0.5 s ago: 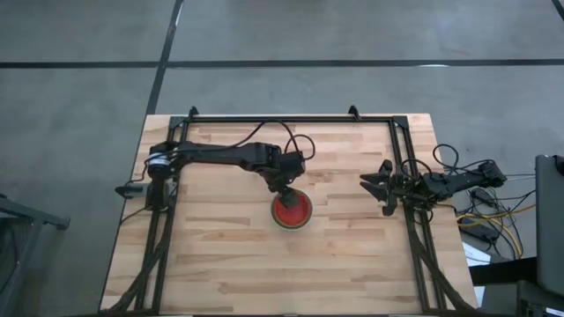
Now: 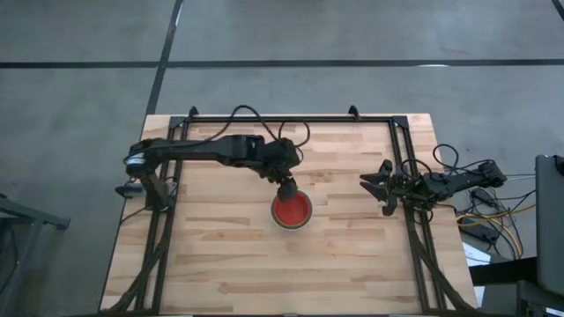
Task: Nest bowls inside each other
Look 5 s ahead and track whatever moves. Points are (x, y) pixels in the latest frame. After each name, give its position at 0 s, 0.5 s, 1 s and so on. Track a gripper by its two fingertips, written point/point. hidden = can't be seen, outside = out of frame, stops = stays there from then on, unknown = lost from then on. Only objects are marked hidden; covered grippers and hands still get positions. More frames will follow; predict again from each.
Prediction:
robot's left gripper: (290, 176)/(295, 188) (296, 174)/(298, 189) (281, 177)/(281, 192) (249, 174)/(247, 190) (231, 173)/(229, 188) (223, 177)/(220, 191) (218, 179)/(215, 193) (219, 183)/(216, 196) (221, 185)/(219, 199) (225, 188)/(222, 201) (225, 189)/(223, 202)

